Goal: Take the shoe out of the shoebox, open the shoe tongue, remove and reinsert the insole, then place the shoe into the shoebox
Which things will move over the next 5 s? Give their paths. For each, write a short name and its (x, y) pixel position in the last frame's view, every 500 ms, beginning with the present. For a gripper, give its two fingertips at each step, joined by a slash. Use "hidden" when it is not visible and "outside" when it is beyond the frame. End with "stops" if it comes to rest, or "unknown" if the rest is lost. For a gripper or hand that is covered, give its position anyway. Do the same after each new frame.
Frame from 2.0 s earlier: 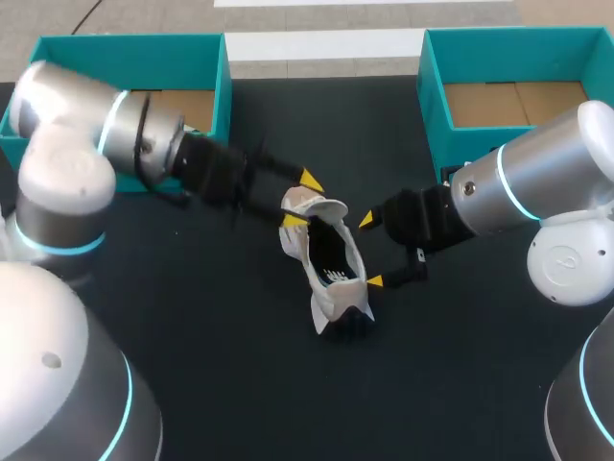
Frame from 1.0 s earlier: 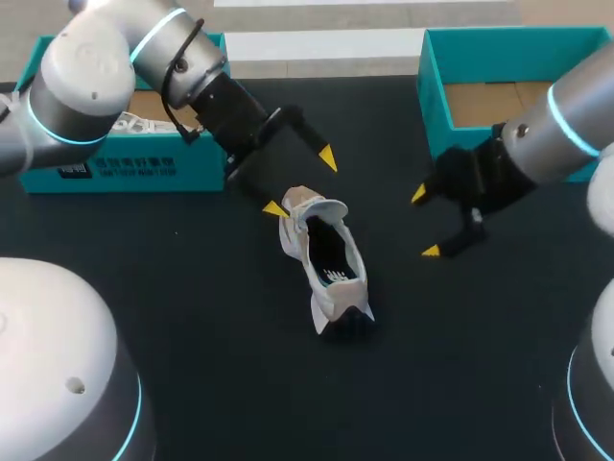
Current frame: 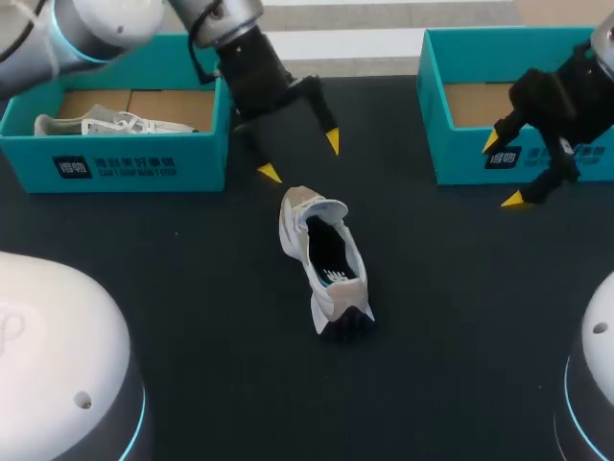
robot's left gripper: (333, 156)/(282, 182) (325, 185)/(310, 191) (325, 222)/(324, 222) (333, 250)/(332, 251) (331, 251)/(330, 251) (335, 257)/(335, 257) (336, 268)/(335, 268) (337, 270)/(336, 270) (333, 285)/(332, 285) (336, 284)/(335, 284) (338, 298)/(337, 298)

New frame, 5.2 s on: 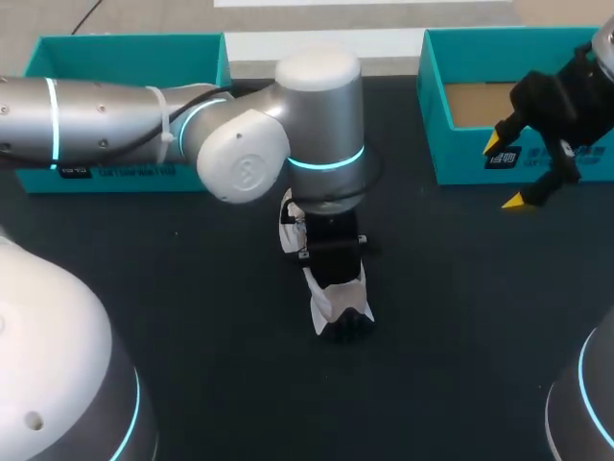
robot's left gripper: (337, 303)/(336, 303) (338, 297)/(337, 297) (336, 240)/(335, 241) (333, 237)/(311, 243) (346, 236)/(297, 247) (345, 237)/(294, 246) (349, 240)/(299, 250) (353, 234)/(304, 247) (348, 221)/(299, 234) (337, 201)/(299, 211) (337, 215)/(308, 221)

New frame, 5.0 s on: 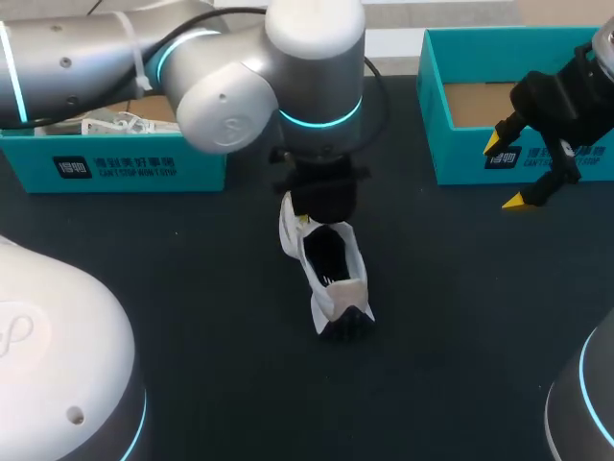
robot's left gripper: (337, 215)/(308, 221) (331, 224)/(309, 228) (331, 235)/(307, 239) (333, 239)/(309, 243) (345, 243)/(317, 250) (348, 209)/(303, 230) (344, 209)/(295, 232) (331, 213)/(295, 249) (308, 215)/(293, 260) (295, 214)/(308, 256) (319, 258)/(344, 300)

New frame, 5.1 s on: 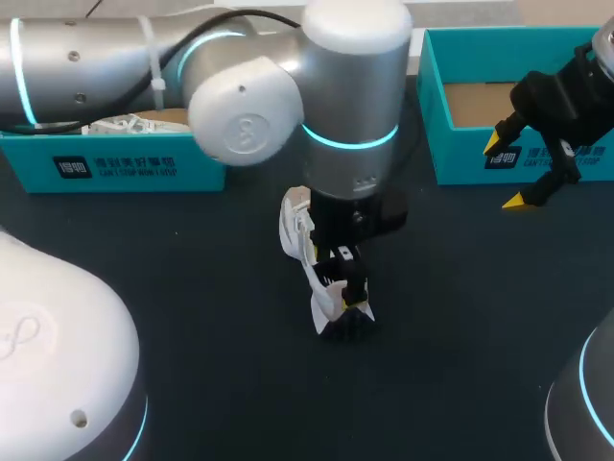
white and beige sneaker: (326, 263) (326, 263) (326, 263) (326, 263) (326, 261) (322, 251) (309, 221) (304, 167) (302, 147) (271, 130) (218, 93)
black insole: (326, 263) (326, 263) (326, 263) (326, 263) (326, 262) (322, 254) (311, 235) hidden hidden hidden hidden
robot's left gripper: (324, 265)/(348, 307) (332, 264)/(356, 307) (341, 264)/(352, 312) (339, 280)/(351, 326) (345, 301)/(354, 332) (340, 321)/(343, 329) (329, 287)/(331, 294) (314, 232)/(315, 239) (312, 212)/(314, 219) (266, 190)/(266, 197) (203, 148)/(201, 154)

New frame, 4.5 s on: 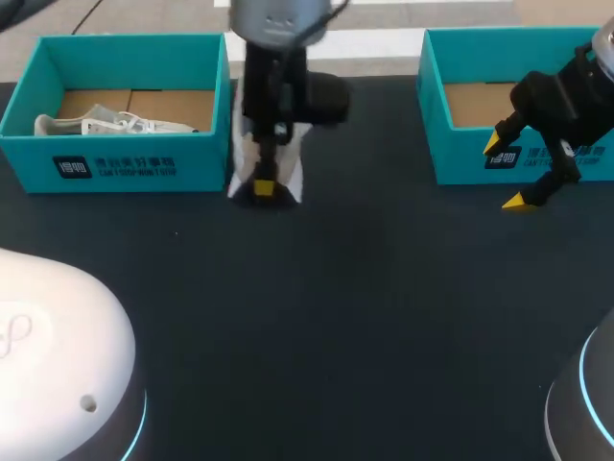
white and beige sneaker: (271, 130) (218, 93) (177, 79) (170, 76) (120, 43) (69, 15) (45, 6) (46, 3) (60, 3) (74, 8) (76, 16)
robot's left gripper: (266, 190)/(266, 197) (203, 148)/(201, 154) (147, 127)/(143, 132) (147, 127)/(143, 132) (80, 83)/(77, 87) (9, 38)/(4, 41) (10, 35)/(5, 38) (1, 25)/outside (33, 35)/(29, 38) (22, 35)/(15, 37) (4, 29)/outside

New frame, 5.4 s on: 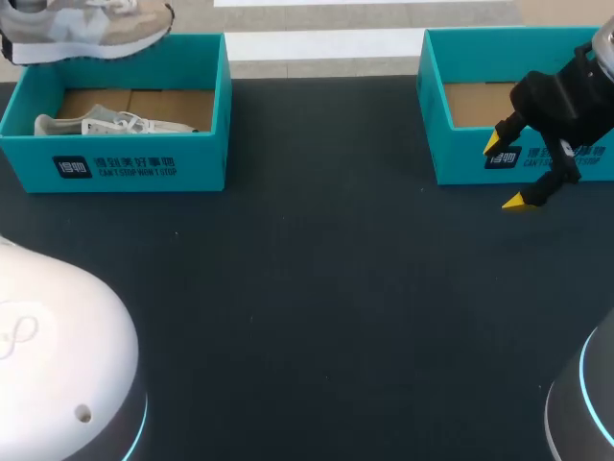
white and beige sneaker: (86, 25) (92, 30) (98, 35) (105, 40) (115, 57) (125, 74) (133, 79) (135, 85) (135, 89) stops
robot's left gripper: (2, 32)/outside (12, 29)/(2, 28) (18, 33)/(9, 32) (27, 44)/(18, 43) (41, 67)/(33, 66) (54, 79)/(46, 78) (64, 82)/(56, 82) (67, 92)/(59, 92) (68, 97)/(60, 97) (74, 90)/(54, 90) (78, 85)/(52, 85)

